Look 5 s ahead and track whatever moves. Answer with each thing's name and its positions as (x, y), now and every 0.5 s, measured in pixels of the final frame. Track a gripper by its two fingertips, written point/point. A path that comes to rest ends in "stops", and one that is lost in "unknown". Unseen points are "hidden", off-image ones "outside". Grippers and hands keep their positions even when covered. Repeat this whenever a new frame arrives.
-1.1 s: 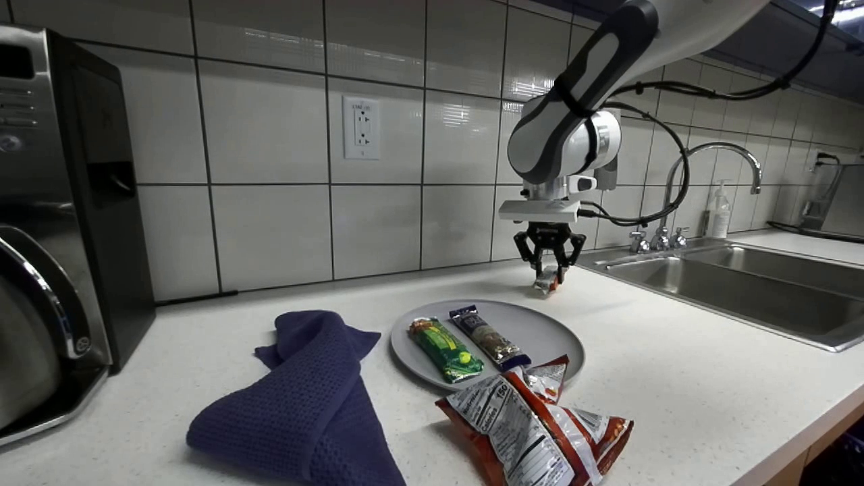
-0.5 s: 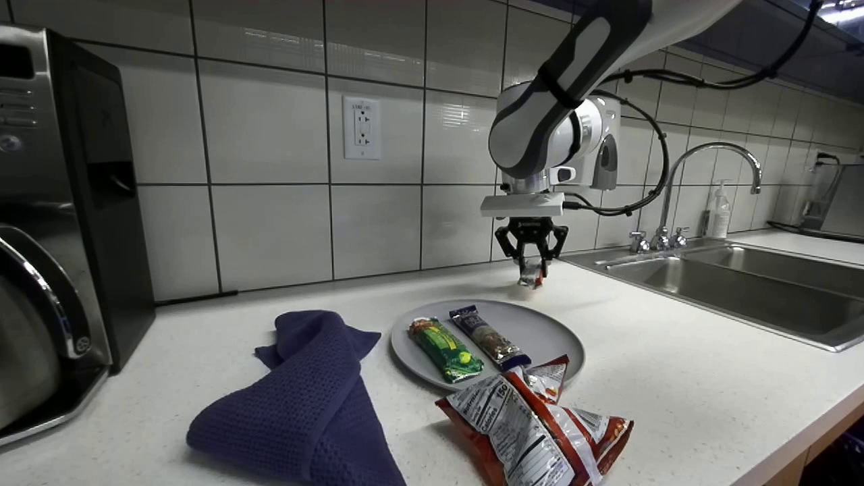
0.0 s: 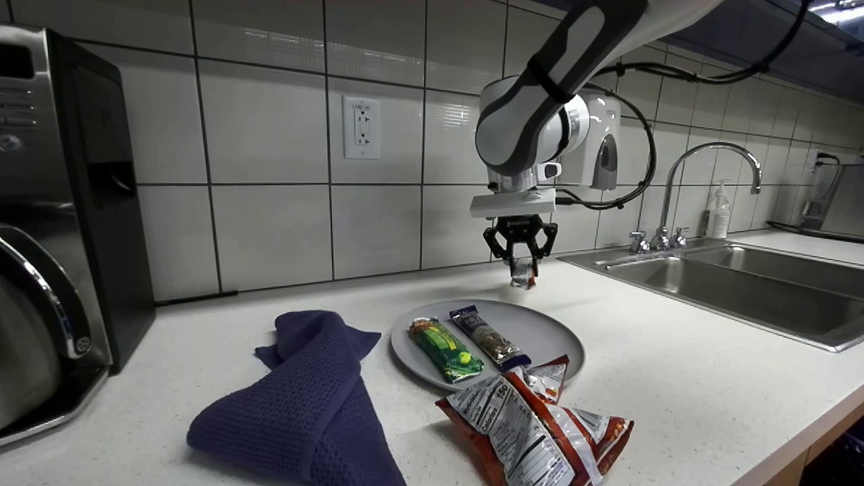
yellow and silver snack bar: (522, 275) (517, 270) (510, 275) (506, 281) (521, 286) (535, 285) (538, 300) (544, 315) (542, 324) (540, 333) (539, 337)
gripper: (535, 275)/(515, 276) (528, 269)/(508, 271) (520, 274)/(500, 278) (514, 281)/(494, 286) (528, 285)/(508, 292) (542, 281)/(522, 289) (544, 298)/(523, 305) (552, 315)/(533, 323) (556, 320)/(537, 328) (559, 317)/(534, 329) (568, 303)/(527, 320)

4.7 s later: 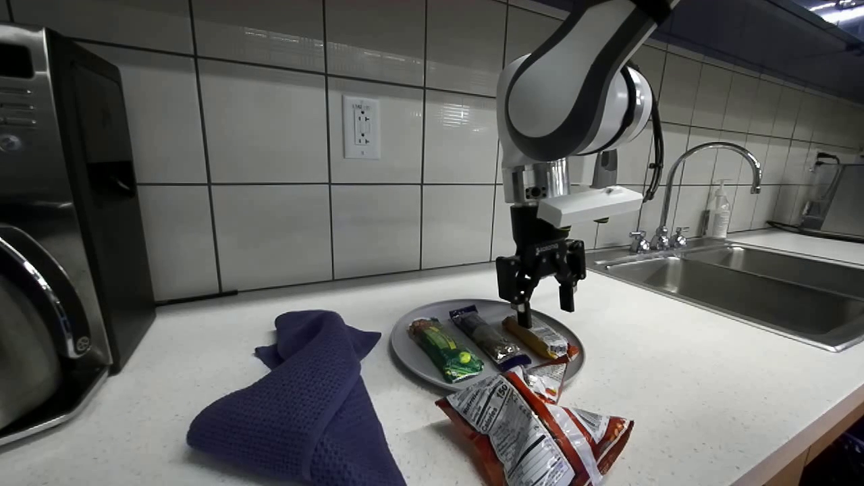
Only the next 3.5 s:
gripper: (564, 311)/(528, 327) (572, 292)/(531, 306) (586, 264)/(544, 275) (599, 250)/(555, 259) (616, 238)/(569, 245) (637, 225)/(587, 231) (650, 208)/(599, 212) (655, 201)/(603, 204)

